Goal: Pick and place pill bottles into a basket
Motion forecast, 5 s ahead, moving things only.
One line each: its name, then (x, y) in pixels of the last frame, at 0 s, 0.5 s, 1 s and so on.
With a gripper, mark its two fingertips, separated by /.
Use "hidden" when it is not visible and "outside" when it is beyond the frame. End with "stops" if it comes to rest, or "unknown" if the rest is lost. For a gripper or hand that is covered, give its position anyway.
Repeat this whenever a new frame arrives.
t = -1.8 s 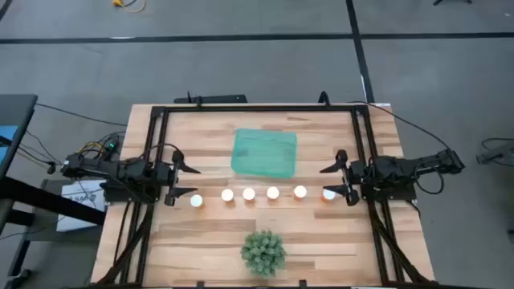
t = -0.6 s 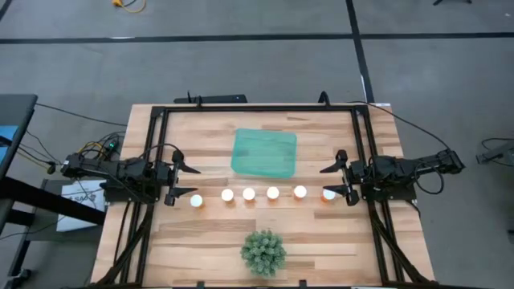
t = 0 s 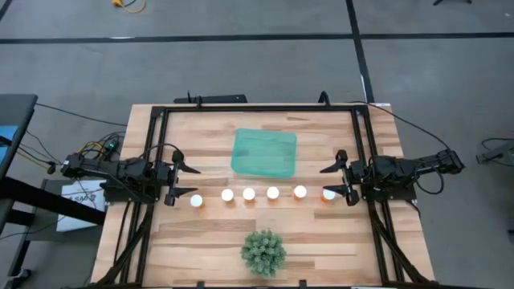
robot's left gripper: (200, 174)/(198, 188) (200, 165)/(199, 178) (194, 157)/(197, 170) (198, 178)/(199, 191) (193, 192)/(194, 205) (194, 190)/(194, 207) (198, 191)/(198, 208) (199, 195)/(198, 211) (199, 196)/(199, 207) (205, 181)/(206, 191) (210, 136)/(215, 147)

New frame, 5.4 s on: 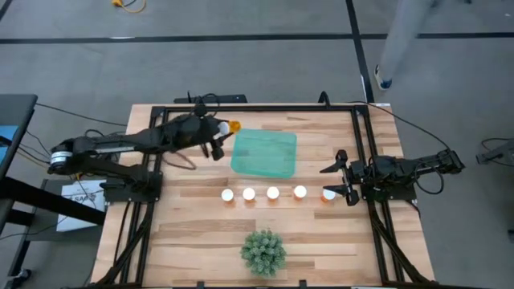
orange pill bottle with white cap: (230, 128) (235, 131) (240, 134) (243, 138) stops
robot's left gripper: (229, 123)/(233, 132) (248, 132)/(251, 140) (242, 132)/(244, 141) (242, 136)/(244, 145) (241, 135)/(243, 143) (242, 135)/(244, 143) (243, 132)/(246, 143) (243, 123)/(246, 134) (222, 148)/(223, 161) (218, 173)/(218, 186) (222, 184)/(221, 197)

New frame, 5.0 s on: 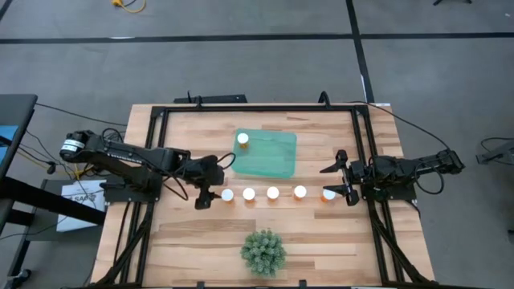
orange pill bottle with white cap: (228, 197) (228, 197) (228, 197) (229, 197) (230, 197) (231, 195) (237, 177) (239, 158) (238, 153) (239, 156) (241, 156)
robot's left gripper: (222, 184)/(221, 197) (222, 183)/(221, 199) (224, 186)/(222, 202) (231, 189)/(229, 205) (231, 191)/(229, 205) (232, 191)/(231, 200) (239, 171)/(238, 181) (241, 140)/(242, 150) (238, 152)/(239, 161) (239, 150)/(240, 160) (242, 153)/(242, 162)

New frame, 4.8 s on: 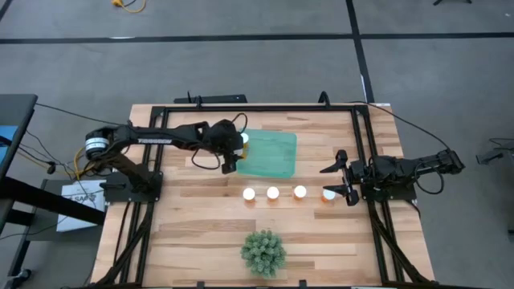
robot's left gripper: (241, 148)/(242, 157) (244, 153)/(244, 162) (243, 155)/(243, 165) (244, 153)/(244, 165) (243, 160)/(241, 175) (231, 187)/(230, 202) (236, 187)/(235, 200) (238, 187)/(239, 201) (247, 186)/(247, 201) stops

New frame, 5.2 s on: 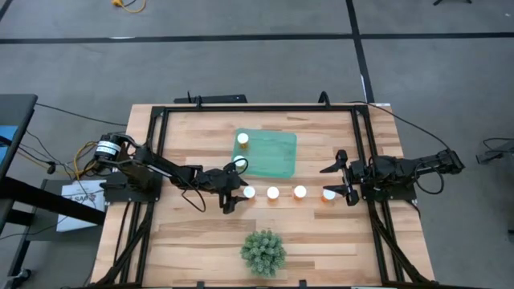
orange pill bottle with white cap: (250, 193) (253, 193) (258, 193) (258, 175) (256, 152) (260, 144) (263, 141) (261, 139) (258, 142) stops
robot's left gripper: (249, 186)/(249, 198) (253, 187)/(253, 196) (257, 186)/(257, 195) (256, 171)/(257, 180) (253, 146)/(256, 154) (256, 139)/(259, 146) (259, 137)/(262, 143) (258, 134)/(263, 141) (258, 135)/(264, 144) (260, 149)/(261, 161) (246, 175)/(245, 188)

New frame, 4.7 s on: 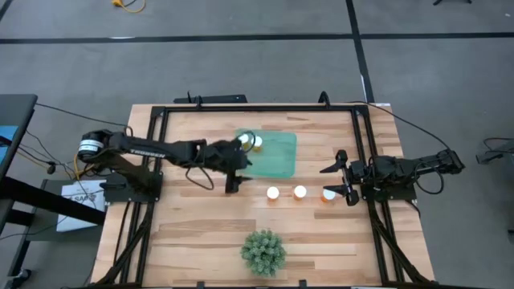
orange pill bottle with white cap: (273, 194) (273, 194) (273, 194) (273, 194) (273, 194) (273, 194) (273, 195) (273, 189) (272, 172) (270, 155) (260, 152)
robot's left gripper: (252, 164)/(252, 177) (245, 176)/(245, 189) (244, 179)/(243, 195) (246, 183)/(244, 199) (262, 186)/(260, 202) (273, 187)/(270, 203) (274, 187)/(272, 203) (274, 189)/(273, 198) (275, 180)/(275, 190) (268, 149)/(270, 159) (256, 149)/(259, 157)

